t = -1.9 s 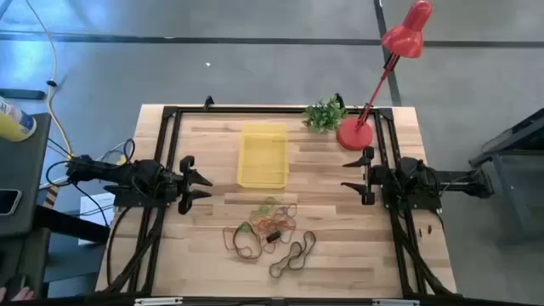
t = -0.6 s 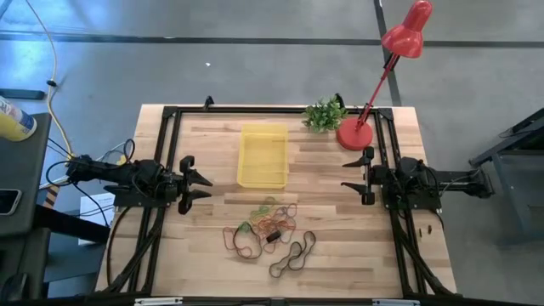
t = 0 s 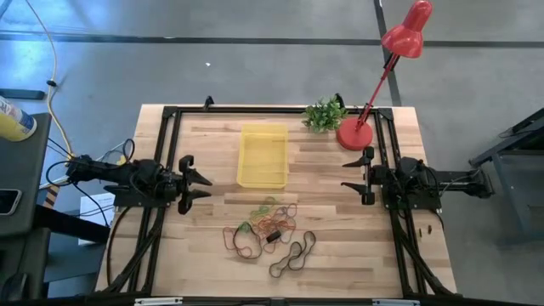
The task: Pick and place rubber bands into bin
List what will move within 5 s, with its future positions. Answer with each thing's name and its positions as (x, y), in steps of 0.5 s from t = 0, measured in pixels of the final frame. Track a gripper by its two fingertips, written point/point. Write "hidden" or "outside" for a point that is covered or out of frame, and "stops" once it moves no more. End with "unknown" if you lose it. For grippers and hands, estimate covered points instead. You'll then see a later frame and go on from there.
robot's left gripper: (212, 187)/(211, 196) (203, 175)/(202, 186) (187, 161)/(186, 173) (187, 159)/(184, 169) (187, 152)/(185, 162) (195, 164)/(191, 174) (216, 208)/(208, 216) (222, 219)/(216, 227) stops
robot's right gripper: (341, 182)/(341, 167) (350, 170)/(347, 159) (363, 161)/(355, 152) (364, 148)/(358, 141) (366, 150)/(357, 144) (318, 166)/(316, 154) (328, 202)/(328, 188) (322, 226)/(324, 215) (319, 232)/(321, 221) (313, 237)/(314, 227) (308, 237)/(310, 227)

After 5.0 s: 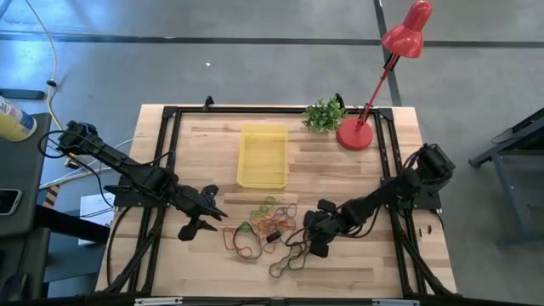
black rubber band: (302, 251) (302, 250) (302, 250) (302, 243) (297, 211) (292, 178) (288, 149) (274, 148) (265, 143) (259, 142) (257, 142)
robot's left gripper: (221, 222)/(217, 231) (220, 222)/(216, 230) (220, 222)/(216, 230) (221, 217)/(218, 226) (223, 214)/(220, 223) (226, 208)/(224, 217) (230, 198)/(229, 208) (232, 195)/(232, 204) (232, 194)/(232, 203) (232, 194)/(232, 203) (231, 204)/(229, 213)
robot's right gripper: (308, 237)/(310, 227) (310, 236)/(311, 228) (310, 237)/(311, 231) (310, 230)/(310, 229) (303, 208)/(303, 208) (294, 166)/(294, 166) (285, 132)/(285, 132) (268, 131)/(268, 131) (263, 130)/(263, 130) (263, 137)/(265, 134) (264, 151)/(266, 145)

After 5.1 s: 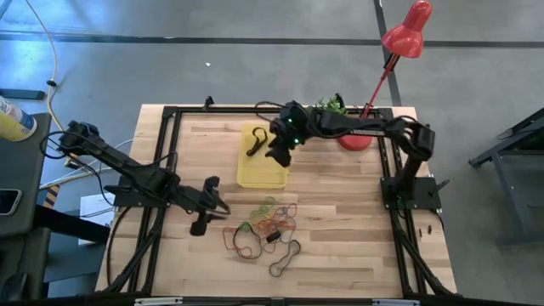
red rubber band: (236, 243) (236, 243) (236, 243) (237, 243) (237, 243) (247, 230) (257, 218) (264, 203) (266, 184) (268, 166) (270, 156)
robot's left gripper: (229, 211)/(226, 220) (228, 225)/(223, 233) (229, 226)/(224, 234) (231, 228)/(226, 235) (230, 230)/(229, 231) (234, 230)/(234, 230) (250, 217)/(250, 217) (266, 169)/(266, 169) (263, 136)/(263, 136) (262, 137)/(262, 138) (260, 142)/(257, 149)
robot's right gripper: (266, 156)/(268, 149) (286, 176)/(285, 165) (303, 189)/(303, 177) (309, 193)/(310, 180) (311, 193)/(313, 181) (312, 192)/(314, 179) (313, 190)/(315, 178) (313, 189)/(316, 177) (313, 184)/(317, 172) stops

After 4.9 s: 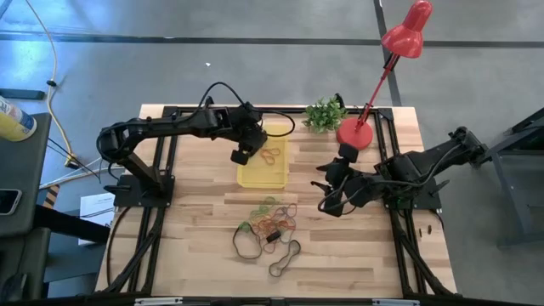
robot's left gripper: (261, 139)/(259, 145) (245, 172)/(242, 177) (237, 205)/(234, 209) (252, 217)/(250, 220) (257, 208)/(257, 211) (260, 208)/(260, 211) (261, 209)/(261, 211) (263, 207)/(263, 209) (264, 206)/(264, 209) (266, 208)/(265, 210) (270, 207)/(269, 208)
robot's right gripper: (313, 181)/(316, 169) (302, 206)/(304, 195) (300, 202)/(301, 192) (305, 204)/(305, 194) stops

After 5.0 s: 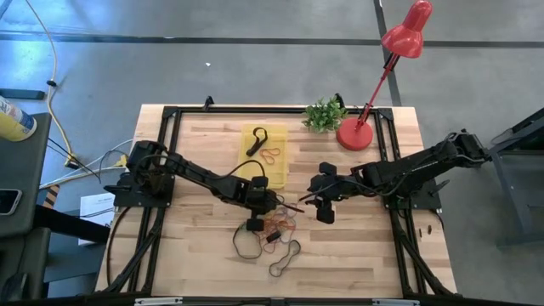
green rubber band: hidden hidden hidden (271, 158) (274, 172) stops
robot's left gripper: (269, 207)/(269, 208) (277, 202)/(277, 202) (273, 157)/(273, 157) (266, 147)/(265, 150) (258, 158)/(254, 166) (251, 197)/(247, 205) (245, 221)/(244, 227) stops

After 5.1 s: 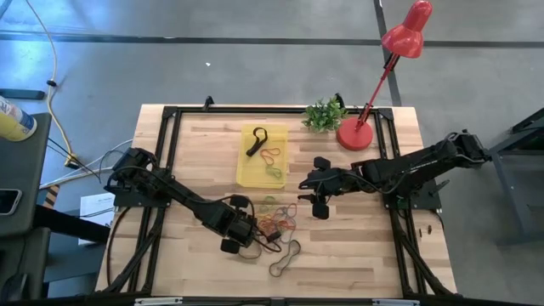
black rubber band: (247, 241) (247, 241) (247, 241) (247, 241) (249, 239) (250, 237) (259, 210) (264, 173) (266, 160) (263, 164) (263, 165)
robot's left gripper: (244, 222)/(244, 226) (241, 246)/(240, 247) (242, 249)/(240, 252) (243, 246)/(237, 252) (242, 248)/(241, 249) (239, 244)/(239, 244) (256, 209)/(256, 209) (266, 156)/(266, 156) (261, 151)/(261, 151) (261, 152)/(258, 160) (253, 179)/(247, 189)
robot's right gripper: (298, 196)/(299, 186) (298, 196)/(299, 186) (298, 197)/(299, 186) (298, 196)/(299, 186) (298, 195)/(299, 185) (298, 194)/(299, 184) (297, 193)/(298, 183) (297, 192)/(298, 183) (296, 190)/(299, 181) (297, 198)/(299, 189) (300, 234)/(300, 224)

